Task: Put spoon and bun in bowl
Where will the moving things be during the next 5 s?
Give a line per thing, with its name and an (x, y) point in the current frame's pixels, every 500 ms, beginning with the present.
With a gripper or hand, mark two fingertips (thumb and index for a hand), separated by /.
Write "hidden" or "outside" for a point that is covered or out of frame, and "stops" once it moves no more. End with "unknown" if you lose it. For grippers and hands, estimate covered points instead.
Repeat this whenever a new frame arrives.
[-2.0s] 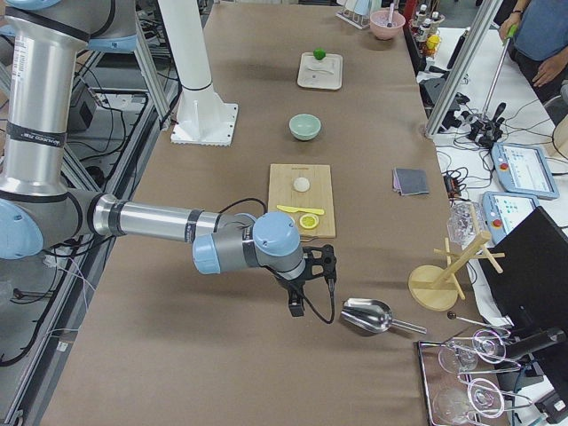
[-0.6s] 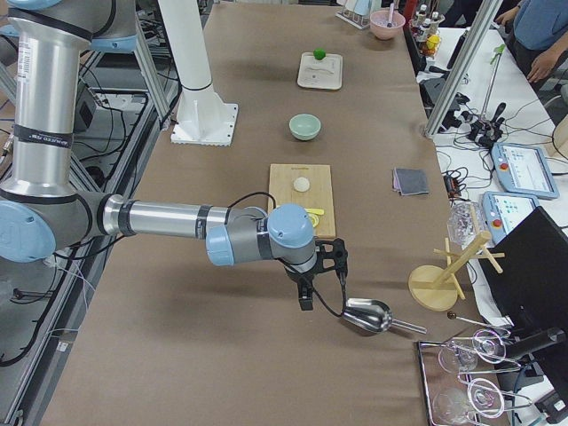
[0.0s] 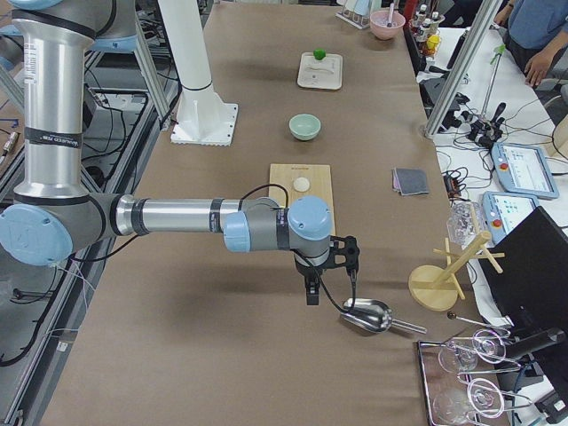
left gripper: (312, 305)/(312, 300) (310, 301)/(309, 296) (309, 283)/(308, 278) (308, 266)/(308, 261) (307, 247)/(307, 243) (310, 221)/(309, 217) (311, 201)/(311, 196) (311, 192)/(311, 188) (311, 190)/(311, 186) stops
right gripper: outside outside outside outside (317, 21)/(317, 19) (320, 45)/(320, 42) (322, 65)/(322, 61) (323, 74)/(323, 71) stops
hand on the left: (500, 24)/(494, 26) (505, 35)/(499, 36) outside outside outside outside outside outside outside outside outside
hand on the right: (524, 72)/(525, 82) (524, 66)/(523, 77) (526, 53)/(523, 63) (527, 40)/(524, 50) (529, 27)/(524, 36) (527, 27)/(523, 37) (525, 27)/(522, 36) (524, 25)/(523, 35) (524, 27)/(523, 37) outside outside

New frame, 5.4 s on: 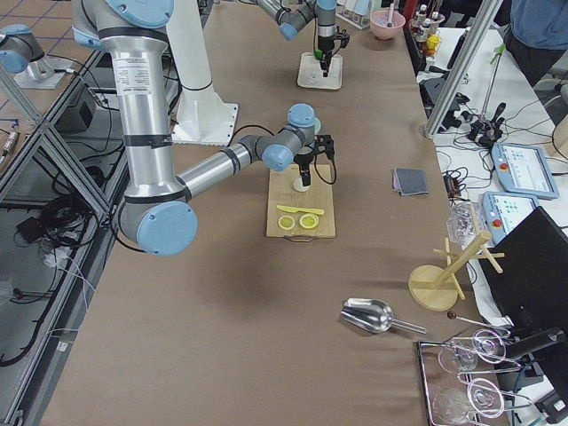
white bun: (302, 185) (302, 185) (302, 184) (302, 182) (302, 175) (301, 157) (301, 139) (301, 130) hidden hidden hidden
white spoon: (319, 68) (313, 94) (310, 110) (311, 120) (312, 126) stops
left gripper: (306, 186)/(306, 182) (305, 189)/(305, 184) (305, 188)/(304, 183) (305, 186)/(304, 181) (305, 176)/(304, 172) (302, 154)/(302, 149) (300, 131)/(300, 127) (299, 120)/(299, 116) (300, 131)/(300, 127) (301, 144)/(301, 140) (315, 206)/(316, 201)
right gripper: (325, 77)/(325, 74) (318, 99)/(318, 96) (315, 112)/(315, 110) (314, 120)/(314, 118) (313, 116)/(313, 113) (313, 85)/(313, 82) (313, 53)/(313, 50) (313, 36)/(313, 33) (314, 32)/(314, 29) (316, 28)/(316, 25) outside

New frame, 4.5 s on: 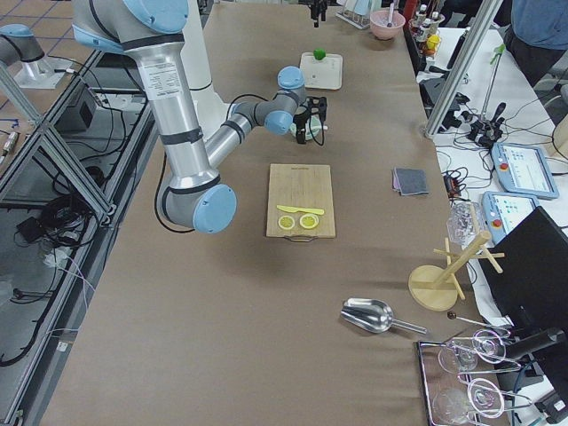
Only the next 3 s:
left gripper: (301, 145)/(301, 140) (315, 209)/(317, 205) (325, 260)/(327, 256) (324, 278)/(326, 273) (322, 295)/(326, 291) (321, 310)/(325, 305) (319, 310)/(323, 305)

